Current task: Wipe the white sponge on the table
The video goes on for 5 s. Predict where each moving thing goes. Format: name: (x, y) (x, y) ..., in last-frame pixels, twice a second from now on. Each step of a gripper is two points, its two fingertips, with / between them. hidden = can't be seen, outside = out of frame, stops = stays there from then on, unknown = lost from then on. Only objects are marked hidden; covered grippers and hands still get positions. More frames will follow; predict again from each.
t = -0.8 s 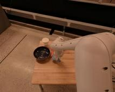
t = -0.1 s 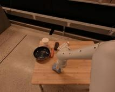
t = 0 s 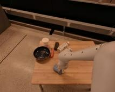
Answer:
blue-gray cloth sponge: (58, 69) (62, 70) (66, 67) (68, 61) (69, 54) (65, 53) (60, 56) (57, 59) (55, 61) stops
robot's right gripper: (59, 70)/(61, 71) (63, 71)/(66, 72) (67, 68)/(70, 69) (75, 54)/(77, 55) (69, 53)/(72, 54) (65, 54)/(67, 55) (59, 57)/(61, 58) (55, 61)/(58, 62) stops

